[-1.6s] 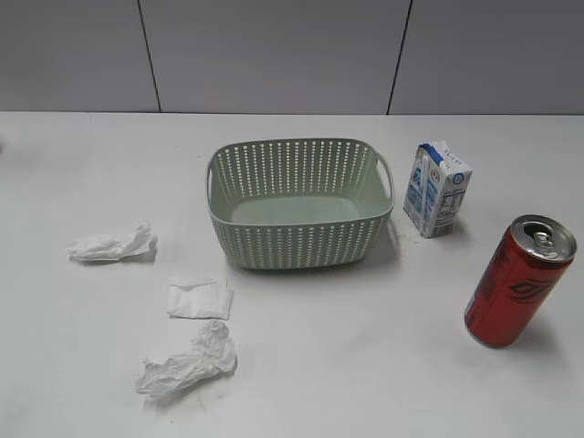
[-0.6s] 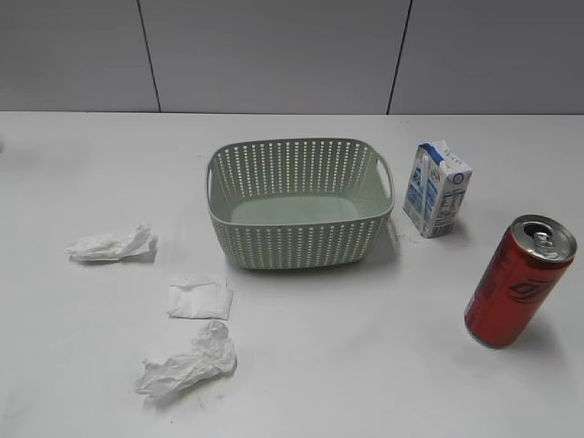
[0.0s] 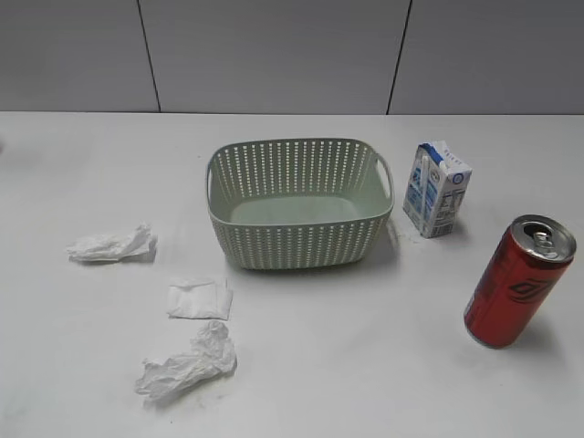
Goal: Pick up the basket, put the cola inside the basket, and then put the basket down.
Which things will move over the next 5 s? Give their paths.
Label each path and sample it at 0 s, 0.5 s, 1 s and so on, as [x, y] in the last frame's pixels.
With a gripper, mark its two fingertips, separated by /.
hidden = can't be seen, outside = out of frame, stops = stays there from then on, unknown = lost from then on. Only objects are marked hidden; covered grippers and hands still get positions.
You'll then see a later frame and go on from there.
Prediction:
robot's left gripper: outside outside outside outside outside outside outside [37, 65]/[91, 61] [145, 152]/[193, 154] [184, 174]/[228, 176] [191, 203]/[233, 203]

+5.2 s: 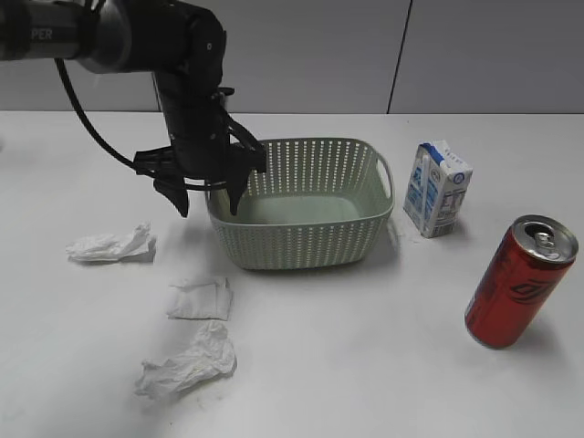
green plastic basket: [299, 203] [295, 206] [293, 174] [282, 163] [238, 237] [237, 258] [242, 259] [247, 259] stops
red cola can: [519, 282] [519, 282] [519, 282] [519, 282] [519, 282] [519, 282] [519, 282] [519, 282] [520, 275] [528, 232] [535, 189]
robot's left gripper: [191, 212]/[233, 212] [212, 214]/[223, 214] [214, 199]/[214, 199] [193, 161]/[193, 161] [142, 255]/[143, 255] [154, 270]/[154, 270] [167, 269]/[167, 269] stops
robot's right gripper: outside outside outside outside outside outside outside [522, 208]/outside [510, 227]/[571, 224] [498, 256]/[556, 254] [500, 263]/[548, 262]

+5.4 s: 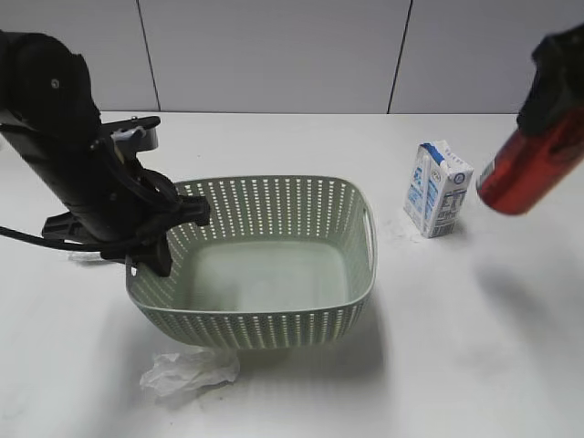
green plastic basket: [251, 261] [253, 260] [253, 259] [252, 262] [249, 267] [247, 270] [248, 270] [249, 268] [259, 246] [283, 192] [294, 198]
red cola can: [541, 151] [397, 153] [318, 190] [301, 224] [297, 231] [296, 235] [296, 234] [296, 232] [301, 212] [313, 162] [315, 174]
crumpled white tissue: [193, 364] [191, 374] [191, 378] [191, 378] [189, 383] [188, 388] [188, 388] [188, 388] [187, 391] [185, 400] [185, 396]
robot's left gripper: [166, 270]/[167, 270] [174, 260]/[174, 260] [168, 265]/[168, 265] [167, 265]/[168, 265] [165, 268]/[165, 268] [163, 271]/[164, 271] [163, 272]/[163, 272] [165, 270]/[165, 270] [170, 270]/[171, 270] [196, 209]/[196, 209] [219, 211]/[222, 210]
robot's right gripper: [526, 133]/[578, 129] [360, 48]/[410, 34] [282, 217]/[319, 190] [267, 227]/[316, 193] [249, 81]/[308, 58] [487, 53]/[542, 50] outside outside outside outside outside

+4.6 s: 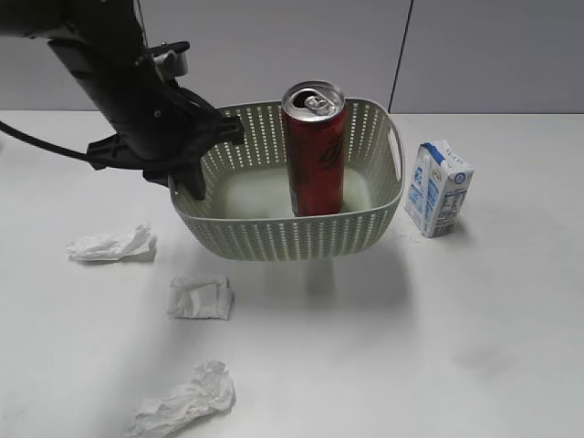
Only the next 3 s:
green plastic basket: [288, 181] [296, 202] [299, 212] stops
red cola can: [315, 152] [315, 179] [316, 191] stops
robot's left gripper: [201, 196]/[201, 196] [217, 219]/[227, 217] [201, 203]/[256, 192] [108, 82]/[166, 70] outside outside outside

